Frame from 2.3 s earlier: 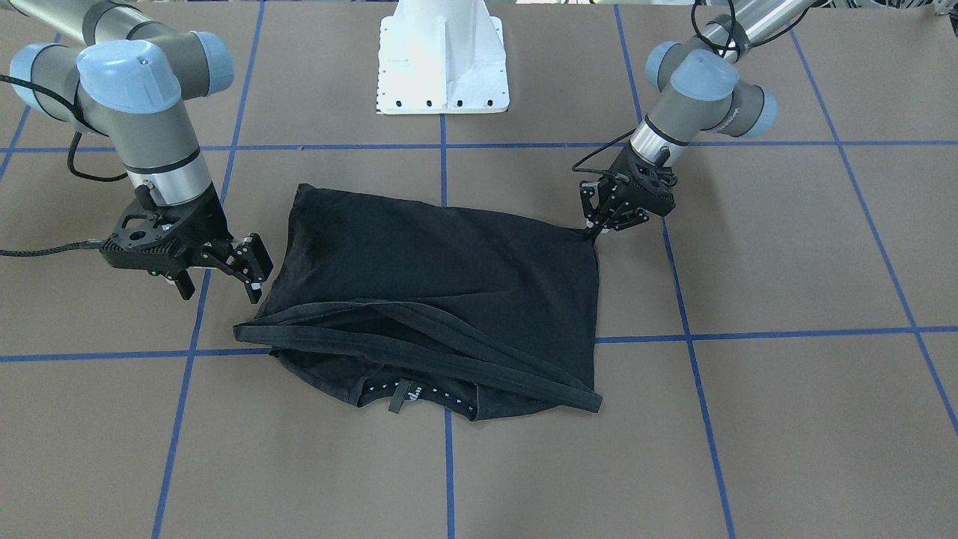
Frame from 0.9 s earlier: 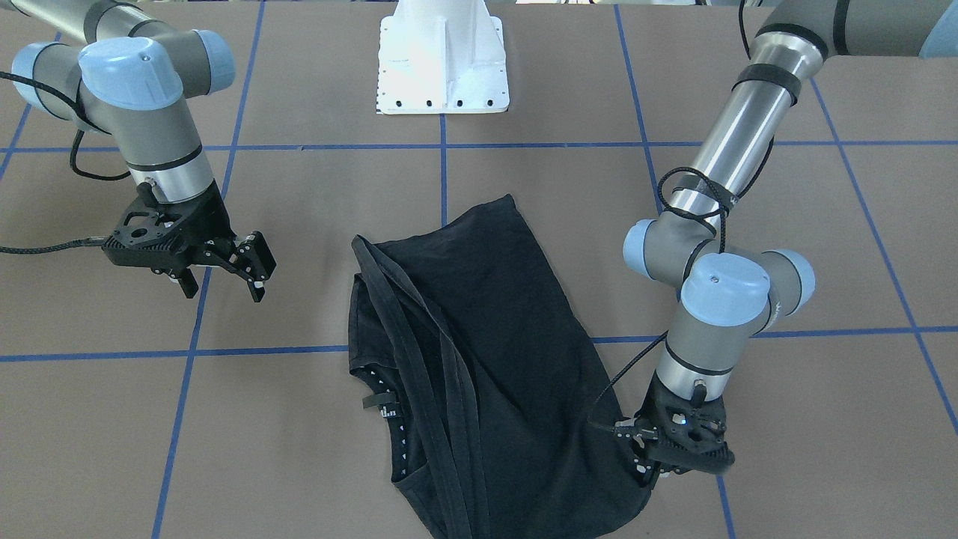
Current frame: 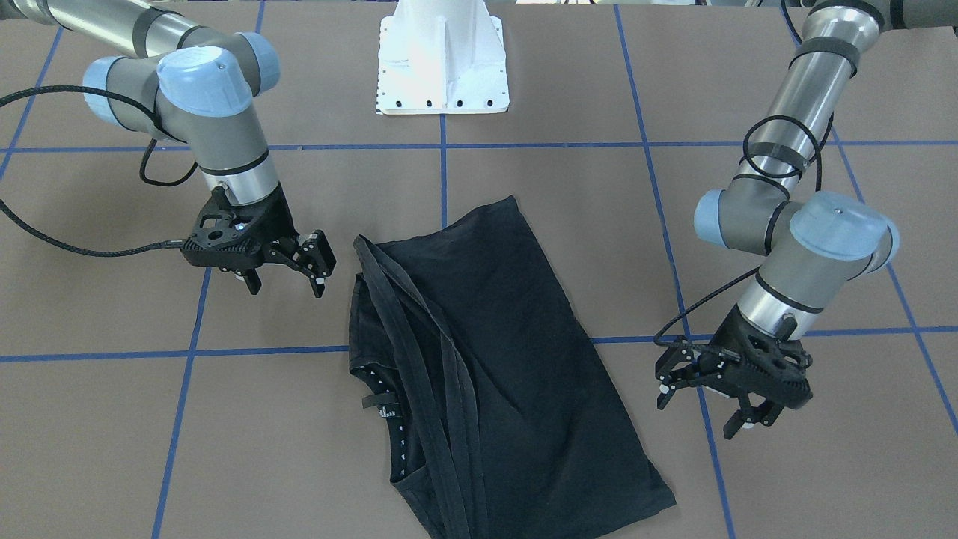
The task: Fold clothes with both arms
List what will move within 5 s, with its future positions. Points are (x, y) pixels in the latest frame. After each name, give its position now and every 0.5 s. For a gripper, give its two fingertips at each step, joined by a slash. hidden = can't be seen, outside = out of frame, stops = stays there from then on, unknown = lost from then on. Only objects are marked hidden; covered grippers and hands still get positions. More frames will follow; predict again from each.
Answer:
black T-shirt: (488, 382) (488, 382) (488, 382) (488, 382) (488, 382) (488, 382) (483, 379) (476, 373) (468, 360) (462, 344) (462, 343)
robot's left gripper: (723, 436)/(661, 408) (726, 394)/(666, 365) (735, 374)/(677, 344) (732, 364)/(674, 335) (735, 358)/(678, 328) stops
robot's right gripper: (317, 294)/(259, 291) (359, 300)/(308, 293) (370, 297)/(328, 287) (380, 289)/(346, 280) (383, 282)/(354, 274) (378, 284)/(352, 279) (365, 284)/(364, 284) (358, 277)/(357, 277) (365, 221)/(364, 220) (375, 200)/(374, 200) (380, 192)/(359, 193)

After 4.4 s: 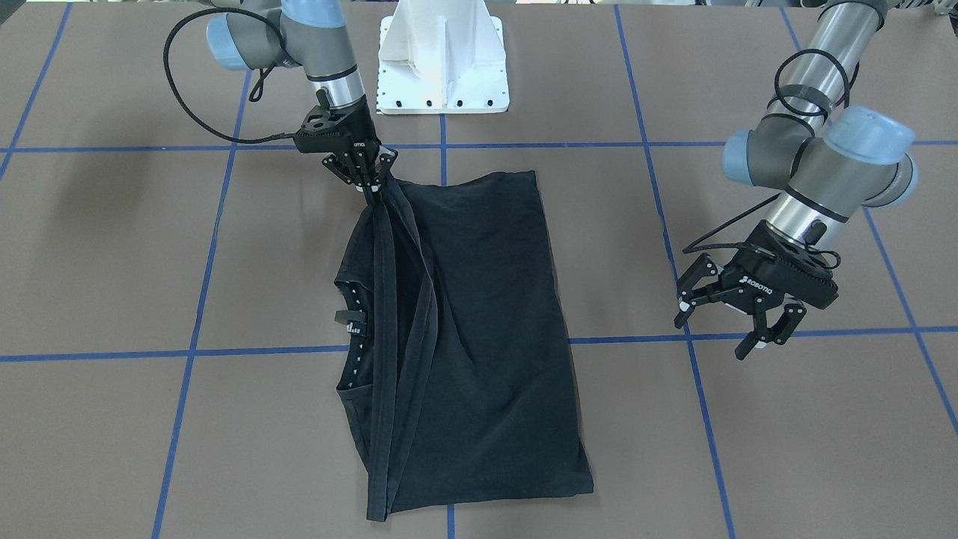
black T-shirt: (463, 344) (462, 343) (461, 342) (461, 341) (461, 341) (458, 338) (455, 333) stops
robot's left gripper: (735, 356)/(678, 327) (736, 357)/(679, 329) (738, 356)/(682, 329) (743, 354)/(687, 328) (741, 352)/(686, 326) (742, 352)/(687, 326) (742, 351)/(687, 325) (742, 351)/(687, 325) (727, 340)/(674, 313) (648, 264)/(604, 238) (579, 186)/(543, 169)
robot's right gripper: (375, 203)/(374, 203) (379, 193)/(365, 193) (403, 195)/(351, 200) (430, 224)/(382, 228) (414, 233)/(403, 234) (411, 230)/(410, 230) (367, 221)/(367, 221) (343, 219)/(341, 219) (354, 227)/(318, 228) (337, 207)/(281, 210) (308, 197)/(256, 204)

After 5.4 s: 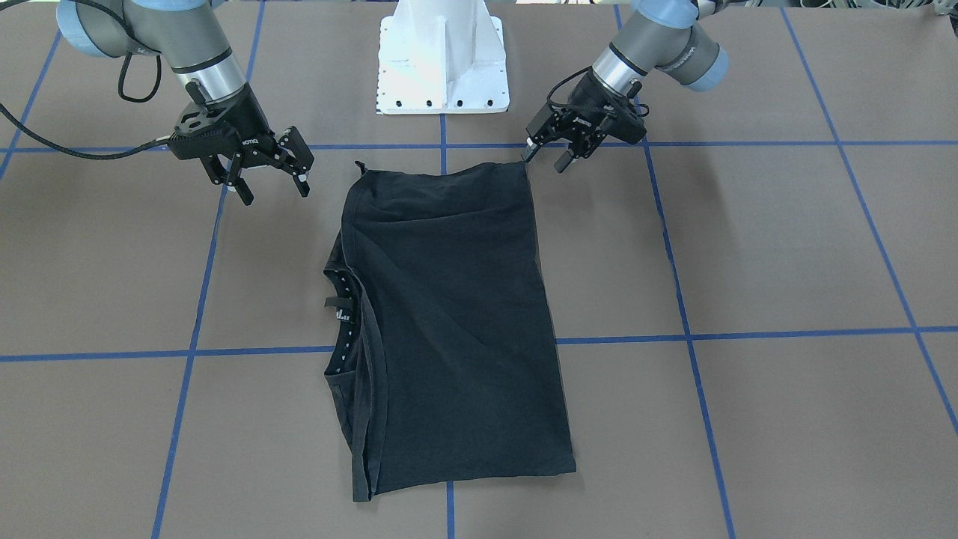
robot's left gripper: (556, 171)/(524, 160) (532, 171)/(501, 164) (525, 171)/(496, 166) (521, 173)/(501, 170) (521, 174)/(504, 171) (517, 174)/(517, 174) (541, 163)/(540, 162) stops
robot's right gripper: (306, 196)/(254, 203) (307, 195)/(255, 203) (307, 195)/(256, 203) (308, 195)/(256, 203) (309, 194)/(257, 202) (317, 192)/(265, 201) (353, 184)/(304, 190) (391, 183)/(346, 181) (403, 200)/(360, 195) (406, 209)/(364, 203) (403, 215)/(365, 209)

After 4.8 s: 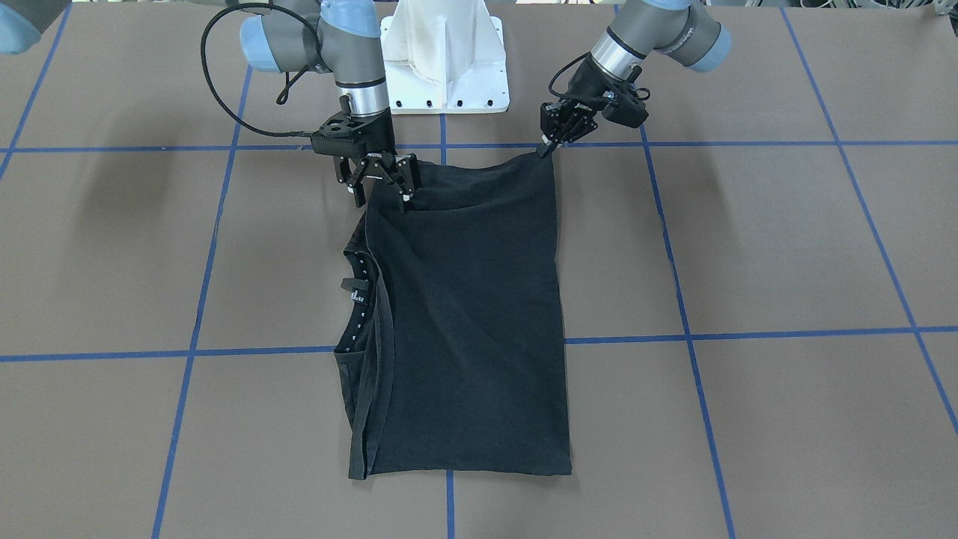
robot's right gripper: (404, 213)/(364, 206) (404, 217)/(366, 211) (399, 221)/(376, 217) (396, 222)/(379, 219) (391, 212)/(390, 212) (389, 208)/(388, 208) (391, 216)/(375, 214) (398, 222)/(354, 217) (390, 229)/(360, 225) (387, 231)/(364, 228) (379, 225)/(378, 225)

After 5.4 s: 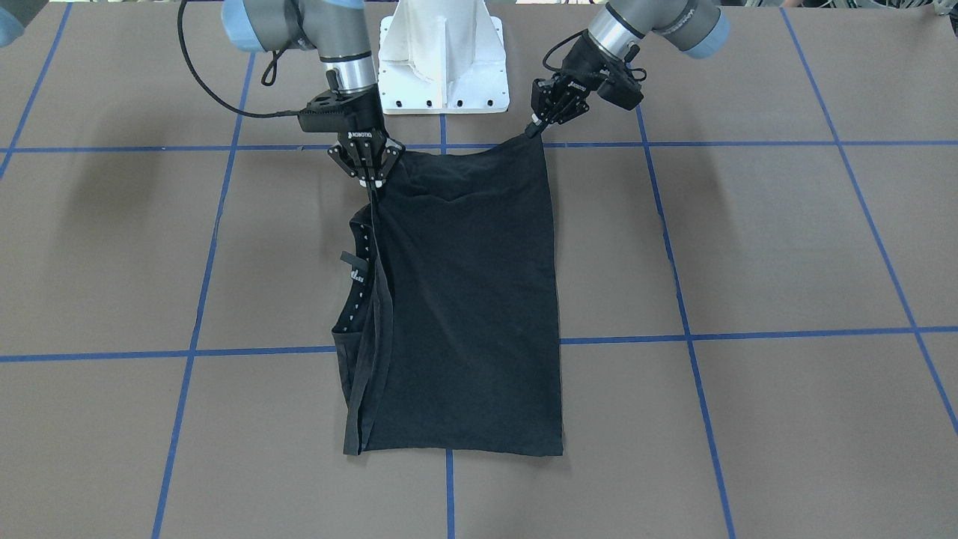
black T-shirt: (457, 302) (450, 248) (446, 236) (444, 256) (442, 271) (440, 285) (439, 299) (439, 304) stops
robot's left gripper: (530, 137)/(529, 136) (520, 71)/(520, 71) (508, 70)/(507, 69) (497, 136)/(496, 135) (531, 201)/(529, 201) (536, 283)/(535, 283) (539, 342)/(538, 342) (549, 380)/(536, 381) (610, 326)/(555, 314) (638, 292)/(584, 274) (639, 291)/(585, 273)
robot's right gripper: (378, 201)/(377, 201) (378, 139)/(376, 139) (375, 144)/(373, 144) (371, 200)/(370, 200) (366, 242)/(364, 242) (364, 266)/(362, 266) (368, 294)/(367, 294) (364, 321)/(345, 317) (389, 313)/(334, 306) (440, 276)/(383, 272) (494, 282)/(448, 275)

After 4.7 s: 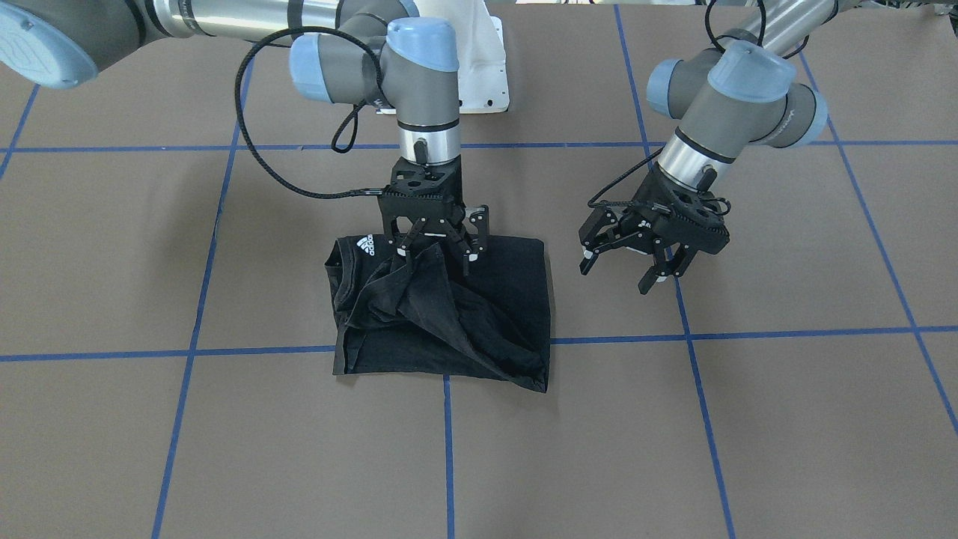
robot's left gripper: (639, 291)/(585, 273) (639, 291)/(585, 273) (639, 291)/(585, 273) (639, 291)/(585, 273) (639, 291)/(585, 273) (639, 290)/(585, 271) (693, 259)/(632, 241) (860, 214)/(783, 198) outside/(937, 178) outside outside
robot's right gripper: (465, 274)/(410, 270) (493, 289)/(458, 282) (467, 298)/(458, 295) (441, 320)/(439, 320) (405, 399)/(405, 399) (403, 415)/(396, 415) (318, 353)/(270, 353) (158, 255)/(83, 262) outside outside outside

